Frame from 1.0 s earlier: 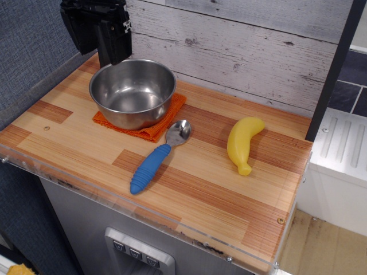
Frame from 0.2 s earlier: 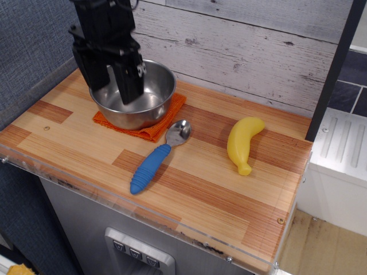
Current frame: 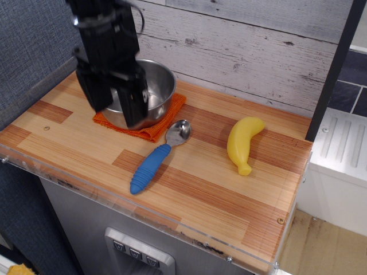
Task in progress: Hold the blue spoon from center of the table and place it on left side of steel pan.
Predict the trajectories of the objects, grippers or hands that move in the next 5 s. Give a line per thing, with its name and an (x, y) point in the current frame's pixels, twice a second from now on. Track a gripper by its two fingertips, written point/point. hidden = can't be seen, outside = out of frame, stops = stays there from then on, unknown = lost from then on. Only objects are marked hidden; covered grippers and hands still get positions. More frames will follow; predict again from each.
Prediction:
blue-handled spoon: (160, 156) (160, 156) (160, 156) (160, 156) (160, 156) (164, 125) (169, 73) (82, 73) (42, 80) (51, 106) (52, 111)
black robot gripper: (100, 110)/(135, 125) (106, 137)/(141, 152) (119, 148)/(154, 166) (128, 161)/(159, 177) (132, 174)/(157, 188) (134, 145)/(151, 156) (136, 95)/(150, 104) (51, 90)/(67, 99) (15, 95)/(31, 103) (26, 122)/(43, 129) (19, 107)/(49, 116)

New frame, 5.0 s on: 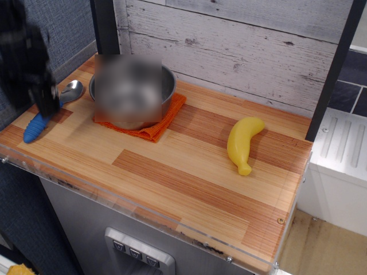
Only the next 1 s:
black robot gripper: (19, 107)/(49, 116) (71, 74)/(105, 86) (143, 80)/(181, 92)

